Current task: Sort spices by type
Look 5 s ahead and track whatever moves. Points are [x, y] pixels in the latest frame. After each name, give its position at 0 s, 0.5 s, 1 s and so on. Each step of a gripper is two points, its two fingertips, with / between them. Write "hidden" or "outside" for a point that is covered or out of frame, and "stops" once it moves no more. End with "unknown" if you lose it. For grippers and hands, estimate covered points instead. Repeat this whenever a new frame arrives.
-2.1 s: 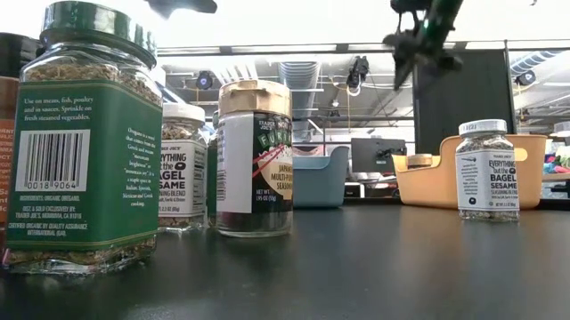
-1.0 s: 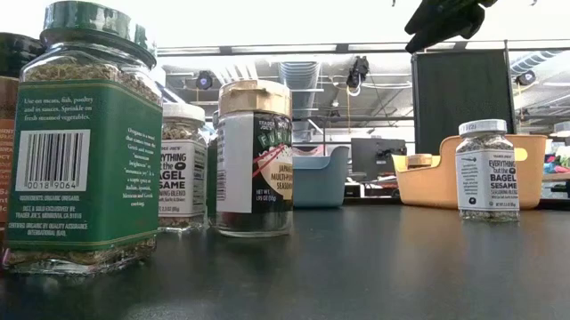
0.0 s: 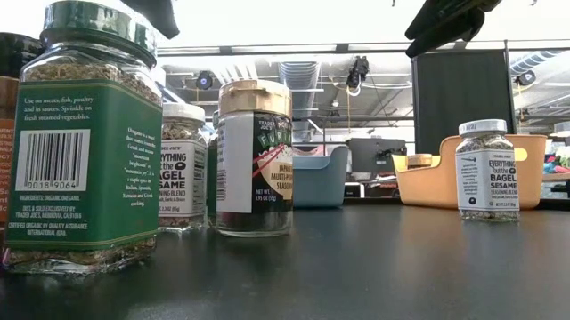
green oregano jar: [85, 141] [85, 141] [85, 141] [85, 141] [85, 141] [85, 141] [102, 146] hidden hidden hidden hidden
left gripper: [62, 0]/[173, 37] [58, 0]/[172, 56] [52, 0]/[166, 65] [55, 18]/[164, 84] [62, 41]/[167, 97] [71, 60]/[169, 106] [93, 68]/[157, 103] outside outside outside outside

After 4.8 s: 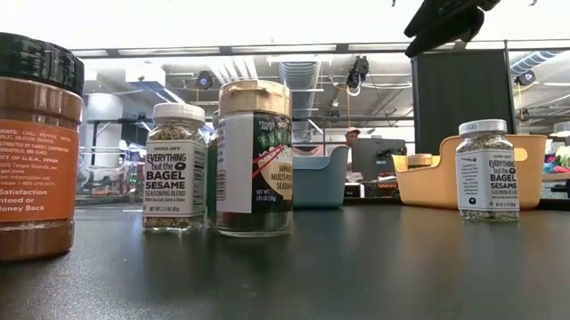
left gripper: outside [0, 62]/[4, 58] [0, 84]/[17, 80] [0, 100]/[23, 95] [0, 102]/[23, 98] [0, 102]/[18, 98] [0, 102]/[18, 98] [0, 98]/[20, 93] [0, 80]/[13, 76] [0, 36]/[13, 27] [0, 22]/[32, 7]
right gripper: [405, 35]/[407, 56] [402, 31]/[403, 52] [399, 34]/[402, 54] [396, 41]/[400, 60] [395, 44]/[399, 63] [395, 44]/[399, 63] [393, 39]/[396, 62] stops

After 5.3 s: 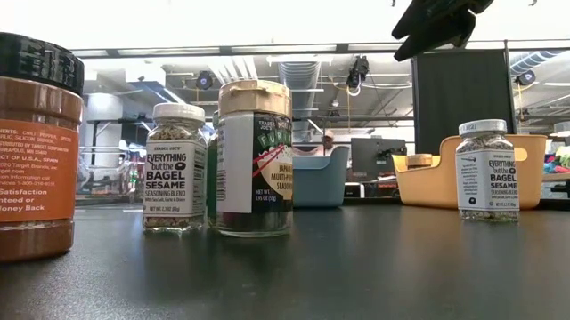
left gripper: outside outside outside [142, 29]/[193, 35] [152, 48]/[202, 59] [150, 58]/[195, 65] [129, 56]/[166, 43] [100, 36]/[147, 37] outside outside [16, 0]/[52, 22]
right gripper: [393, 36]/[395, 60] [419, 46]/[426, 68] [445, 55]/[456, 76] [480, 62]/[494, 79] [530, 65]/[541, 73] [558, 68]/[568, 69] [555, 68]/[568, 69] [549, 67]/[568, 65] [546, 66]/[568, 61] [554, 62]/[568, 58] [560, 60]/[568, 56]

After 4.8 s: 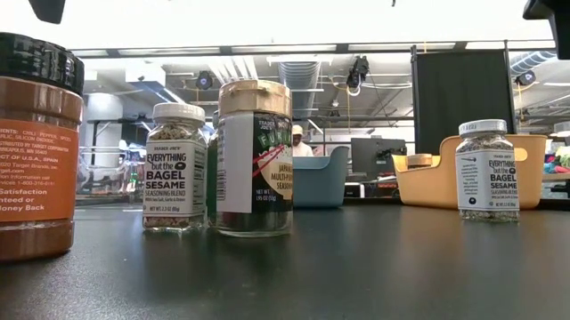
chili powder jar with black lid: [28, 148] [28, 148] [28, 148] [28, 148] [28, 148] [28, 148] [39, 111] [49, 73] [142, 29] [176, 46] [155, 102]
left gripper: [18, 0]/[52, 22] [10, 0]/[45, 37] [6, 7]/[38, 58] [16, 30]/[42, 76] [26, 61]/[47, 95] [25, 90]/[46, 111] [34, 58]/[54, 76] [43, 27]/[61, 41] [132, 6]/[144, 11] [169, 35]/[175, 33] [151, 90]/[158, 88]
right gripper: [561, 59]/[568, 55] [557, 60]/[568, 57] [554, 61]/[568, 58] [554, 63]/[568, 59] [554, 64]/[568, 61] [555, 68]/[568, 64] [555, 69]/[568, 65] [556, 71]/[568, 67] [555, 71]/[568, 68] [545, 71]/[560, 62] [502, 74]/[513, 58]

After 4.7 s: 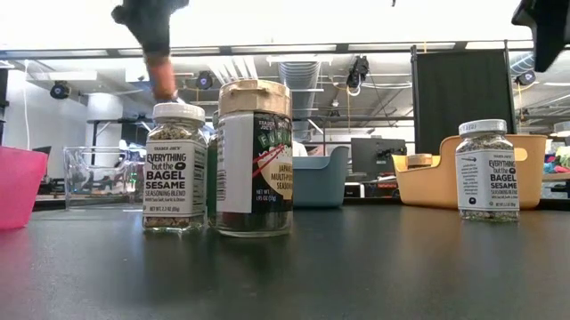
chili powder jar with black lid: [159, 71] [153, 122] hidden hidden hidden hidden hidden hidden hidden hidden hidden
left gripper: [156, 58]/[160, 55] [148, 112]/[156, 109] [152, 138]/[160, 135] [151, 148]/[159, 146] [147, 148]/[157, 146] [158, 153]/[168, 150] [164, 157]/[174, 154] [167, 162]/[177, 159] [167, 163]/[177, 160] [162, 163]/[184, 159] [164, 156]/[191, 153]
right gripper: [539, 71]/[554, 58] [478, 76]/[486, 58] [463, 78]/[466, 63] [461, 78]/[461, 68] stops

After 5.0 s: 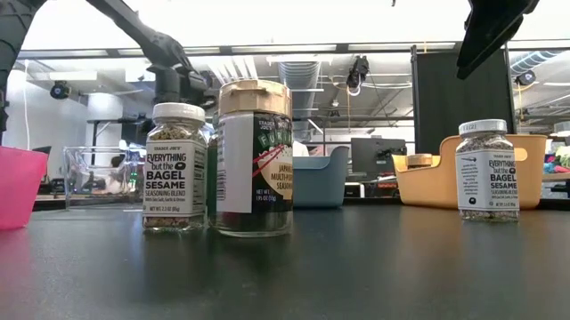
left gripper: [164, 156]/[191, 153] [168, 122]/[197, 120] [165, 53]/[211, 51] outside outside outside [134, 9]/[206, 13] [133, 10]/[205, 20] [129, 8]/[199, 17] [125, 4]/[192, 12] [124, 6]/[190, 15]
right gripper: [460, 78]/[459, 65] [448, 73]/[445, 55] [438, 70]/[423, 51] [442, 66]/[423, 46] [456, 61]/[437, 39] [469, 58]/[452, 34] [521, 61]/[506, 28] [487, 57]/[479, 37] [407, 41]/[401, 23] [322, 21]/[316, 2] [267, 37]/[252, 24]

